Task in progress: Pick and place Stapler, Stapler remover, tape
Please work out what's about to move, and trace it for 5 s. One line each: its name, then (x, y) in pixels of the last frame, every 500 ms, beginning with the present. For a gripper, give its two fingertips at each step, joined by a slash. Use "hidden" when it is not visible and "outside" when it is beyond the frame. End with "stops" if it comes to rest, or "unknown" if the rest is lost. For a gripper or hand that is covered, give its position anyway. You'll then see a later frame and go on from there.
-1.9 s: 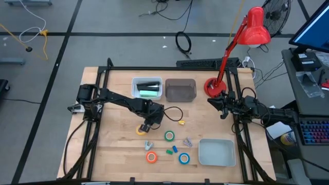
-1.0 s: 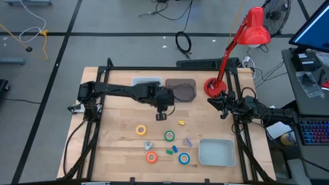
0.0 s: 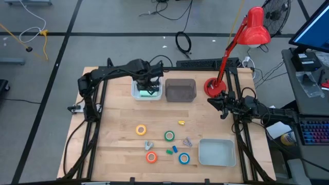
robot's left gripper: (143, 83)/(144, 84) (137, 85)/(139, 86) (137, 86)/(139, 87) (137, 89)/(138, 89) (138, 89)/(139, 89) (137, 90)/(140, 91) (137, 91)/(141, 93) (137, 83)/(144, 85) (130, 76)/(136, 79) (124, 86)/(129, 90) (122, 89)/(127, 92)
robot's right gripper: (207, 101)/(207, 100) (207, 101)/(207, 100) (207, 101)/(207, 100) (207, 101)/(207, 100) (207, 101)/(207, 100) (207, 101)/(207, 100) (207, 101)/(207, 100) (209, 98)/(209, 98) (205, 100)/(205, 100) (189, 112)/(189, 111) (183, 120)/(183, 116)

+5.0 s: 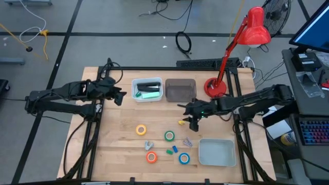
yellow staple remover: (181, 123) (181, 123) (181, 123) (181, 123) (181, 123) (181, 123) (181, 123) (166, 114) (131, 108) (112, 108) (112, 108)
robot's left gripper: (122, 89)/(127, 92) (122, 88)/(127, 92) (122, 89)/(127, 92) (122, 89)/(127, 92) (122, 89)/(127, 92) (122, 89)/(127, 92) (122, 89)/(127, 92) (123, 88)/(127, 93) (129, 89)/(132, 94) (128, 92)/(131, 98) (117, 97)/(123, 102)
robot's right gripper: (183, 120)/(183, 116) (182, 127)/(183, 121) (182, 125)/(183, 118) (182, 127)/(183, 120) (181, 128)/(182, 121) (182, 127)/(183, 122) (182, 126)/(183, 123) (183, 125)/(183, 124) (180, 119)/(180, 119) stops

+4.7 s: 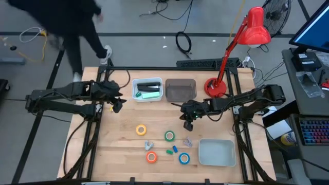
robot's left gripper: (123, 95)/(127, 100) (115, 101)/(121, 104) (107, 104)/(114, 108) (110, 106)/(117, 108) (109, 105)/(116, 107) (106, 99)/(111, 104) (107, 103)/(112, 107) (108, 108)/(113, 111) (109, 111)/(114, 113) (117, 117)/(120, 118) (121, 118)/(124, 119)

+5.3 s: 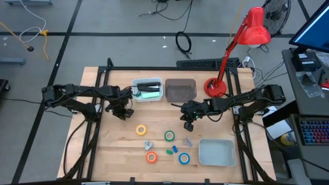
yellow staple remover: hidden hidden (151, 106) (159, 104) (160, 103) (159, 104) (159, 104) (160, 104) (160, 104) (160, 103) hidden
robot's left gripper: (122, 120)/(124, 121) (136, 113)/(137, 114) (151, 109)/(151, 110) (159, 110)/(160, 111) (160, 108)/(160, 109) (160, 106)/(160, 107) (157, 110)/(158, 111) (160, 108)/(160, 109) (162, 105)/(162, 105) (159, 101)/(160, 101) (147, 92)/(148, 93)
robot's right gripper: (180, 119)/(180, 119) (170, 116)/(170, 116) (165, 96)/(165, 96) (165, 96)/(165, 96) (162, 98)/(162, 98) (160, 105)/(160, 105) (163, 98)/(163, 98) (162, 99)/(162, 99) (161, 102)/(161, 102) (162, 107)/(162, 107) (167, 114)/(167, 114)

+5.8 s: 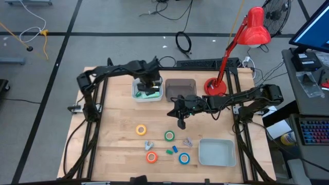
robot's left gripper: (151, 84)/(151, 86) (149, 87)/(149, 89) (137, 88)/(137, 90) (137, 91)/(137, 93) (137, 95)/(137, 96) (135, 94)/(136, 99) (133, 91)/(135, 97) (141, 90)/(143, 96) (148, 104)/(150, 110) (136, 104)/(138, 110) (130, 107)/(131, 113)
robot's right gripper: (167, 114)/(167, 114) (167, 113)/(167, 113) (168, 114)/(168, 114) (168, 114)/(168, 114) (168, 114)/(168, 114) (168, 114)/(168, 114) (168, 114)/(168, 114) (169, 115)/(169, 115) (178, 117)/(178, 117) (183, 132)/(183, 132) (176, 146)/(176, 144)

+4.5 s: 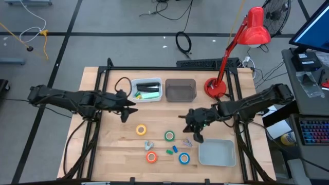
robot's left gripper: (136, 104)/(138, 110) (130, 107)/(131, 113) (128, 110)/(129, 116) stops
robot's right gripper: (183, 132)/(183, 132) (176, 146)/(176, 144) (174, 152)/(174, 149) (174, 150)/(176, 148) (174, 149)/(176, 147) (174, 151)/(176, 149) (174, 152)/(176, 149) (174, 152)/(177, 150) (174, 152)/(176, 150) (173, 152)/(176, 150) (170, 155)/(174, 152)

